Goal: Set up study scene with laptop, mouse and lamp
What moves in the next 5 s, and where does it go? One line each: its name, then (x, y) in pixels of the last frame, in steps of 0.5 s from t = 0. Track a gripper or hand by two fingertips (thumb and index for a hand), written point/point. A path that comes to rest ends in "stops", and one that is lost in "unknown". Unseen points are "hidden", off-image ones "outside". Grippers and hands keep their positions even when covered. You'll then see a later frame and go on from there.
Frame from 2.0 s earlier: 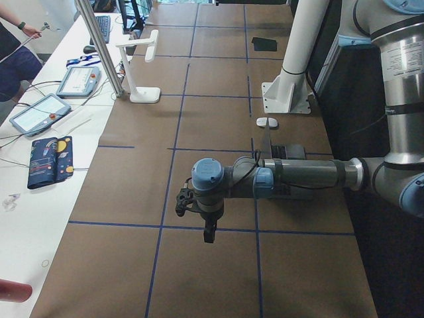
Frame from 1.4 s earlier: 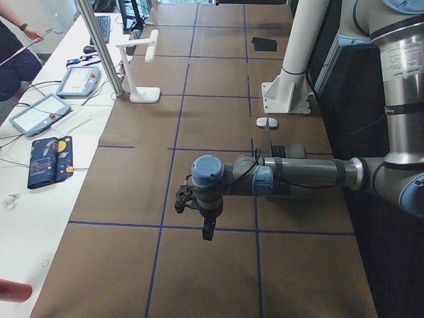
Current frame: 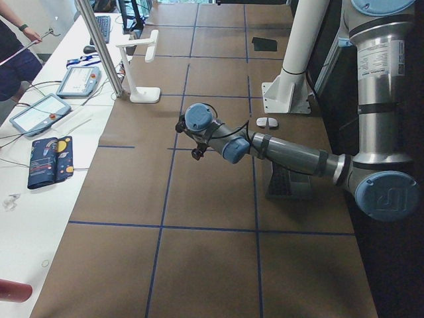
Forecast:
grey laptop: (285, 166) (285, 166) (285, 166) (285, 166) (285, 166) (285, 167) (284, 167) (269, 162) (253, 155) (235, 148) (214, 138)
robot's left gripper: (202, 157)/(214, 140) (222, 132)/(239, 120) (243, 129)/(262, 122) (252, 138)/(272, 134) (254, 145)/(274, 140) (257, 149)/(271, 145) (259, 148)/(265, 147) (252, 145)/(253, 145) (240, 137)/(241, 137) (220, 120)/(221, 120) (199, 106)/(200, 106)

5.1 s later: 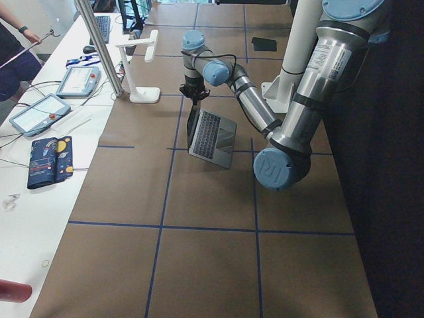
grey laptop: (209, 136) (199, 123) (189, 111) (185, 105) stops
human hand: (38, 38)/(40, 43) (38, 38)/(40, 43) (38, 38)/(40, 43) (38, 38)/(40, 43) (38, 38)/(40, 43) (38, 38)/(40, 43) outside outside outside outside (26, 29)/(24, 36)
robot's left gripper: (195, 104)/(196, 104) (175, 91)/(176, 91) (170, 79)/(171, 79) (169, 77)/(170, 77) (169, 76)/(171, 76) (164, 72)/(180, 74) (166, 80)/(184, 82) (174, 105)/(191, 99) (180, 141)/(193, 129) (191, 179)/(201, 163) (195, 187)/(205, 171)
robot's right gripper: (220, 5)/(218, 0) (219, 5)/(218, 0) (219, 5)/(218, 0) (219, 6)/(218, 0) (219, 6)/(219, 0) (220, 6)/(219, 0) (220, 6)/(219, 0) (219, 6)/(218, 0) (219, 5)/outside (222, 7)/(222, 2) (231, 15)/(232, 10)

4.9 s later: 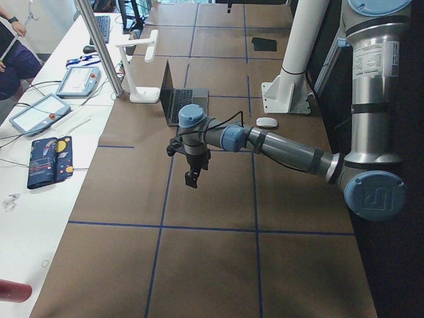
black mouse pad: (264, 44) (264, 44) (264, 44) (264, 44) (264, 44) (264, 44) (264, 44) (263, 45) (263, 45) (254, 48) (245, 53)
human hand: (25, 28)/(24, 36) (30, 30)/(28, 38) (31, 33)/(29, 40) (32, 35)/(30, 42) (33, 37)/(31, 44) (34, 38)/(32, 45) (35, 39)/(33, 46) stops
robot's left gripper: (195, 187)/(205, 171) (195, 187)/(205, 170) (195, 185)/(206, 169) (198, 182)/(208, 165) (199, 182)/(208, 165) (199, 182)/(209, 165) (199, 182)/(209, 165) (199, 182)/(209, 165) (199, 180)/(209, 163) (199, 178)/(209, 162) (199, 176)/(209, 160)
robot's right gripper: (230, 14)/(230, 9) (239, 20)/(240, 17) (244, 24)/(245, 21) (247, 31)/(247, 26) (251, 38)/(252, 33) (256, 39)/(256, 34) (257, 42)/(258, 37) (258, 42)/(258, 41) (256, 41)/(256, 41) (248, 43)/(248, 43) (238, 46)/(239, 45)

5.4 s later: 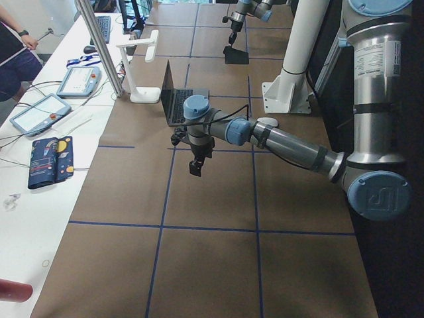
black mouse pad: (236, 56) (219, 63) (203, 69) (193, 73) (189, 75) (189, 77) stops
robot's left gripper: (199, 175)/(209, 159) (198, 175)/(209, 158) (198, 175)/(208, 158) (198, 175)/(209, 158) (199, 175)/(209, 158) (199, 175)/(209, 159) (196, 172)/(207, 155) (195, 156)/(206, 141) (209, 141)/(219, 127) (225, 131)/(232, 118) (247, 125)/(251, 112)
robot's right gripper: (229, 50)/(230, 50) (215, 53)/(215, 53) (195, 64)/(196, 63) (184, 66)/(184, 66) (184, 68)/(184, 68) (186, 70)/(186, 70) (186, 68)/(189, 64) (188, 53)/(190, 47) (193, 36)/(193, 29) (206, 16)/(204, 8) (220, 4)/outside

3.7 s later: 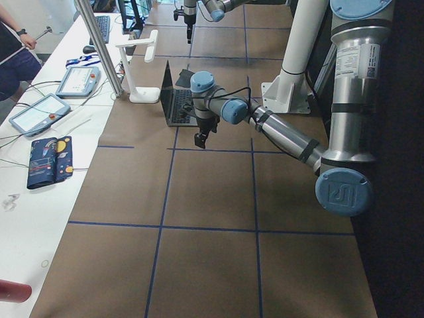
white computer mouse: hidden hidden hidden (267, 123) (267, 123) (267, 123) (265, 122) (263, 121) (259, 117) (245, 101) (230, 85)
human hand: (36, 41)/(34, 48) (36, 41)/(34, 48) (36, 41)/(34, 48) (36, 41)/(34, 48) (37, 41)/(35, 48) (37, 41)/(35, 48) (37, 41)/(35, 48) (37, 41)/(35, 48) (37, 40)/(35, 47) (37, 37)/(35, 43) (38, 33)/(35, 38)
robot's left gripper: (203, 148)/(213, 134) (216, 136)/(225, 122) (235, 126)/(240, 114) (260, 126)/(263, 114) (268, 126)/(270, 115) (268, 126)/(270, 115) (268, 129)/(269, 118) (267, 128)/(268, 119) (260, 124)/(261, 116) (247, 110)/(249, 102) (232, 90)/(234, 83)
robot's right gripper: (190, 45)/(191, 38) (198, 26)/(197, 19) (214, 8)/(212, 1) (221, 3)/outside stops

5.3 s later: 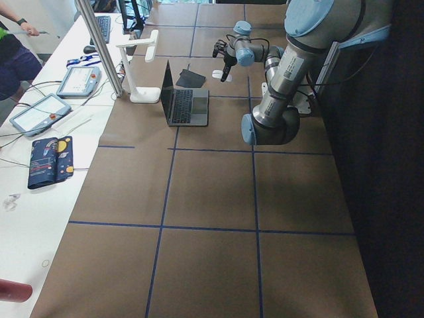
white computer mouse: (222, 76) (210, 75) (199, 74) (192, 74) (195, 77) (195, 77) (195, 77) (195, 77) hidden hidden (195, 77)
human hand: (38, 31)/(35, 36) outside outside outside outside outside outside outside outside outside (16, 5)/(19, 11)
robot's left gripper: (222, 82)/(224, 75) (204, 71)/(205, 65) (193, 75)/(194, 69) (193, 78)/(194, 73) (195, 77)/(197, 70) (194, 73)/(197, 63) (194, 78)/(198, 69) (196, 92)/(201, 82) (188, 113)/(197, 102) (174, 141)/(187, 128) (172, 176)/(184, 160)

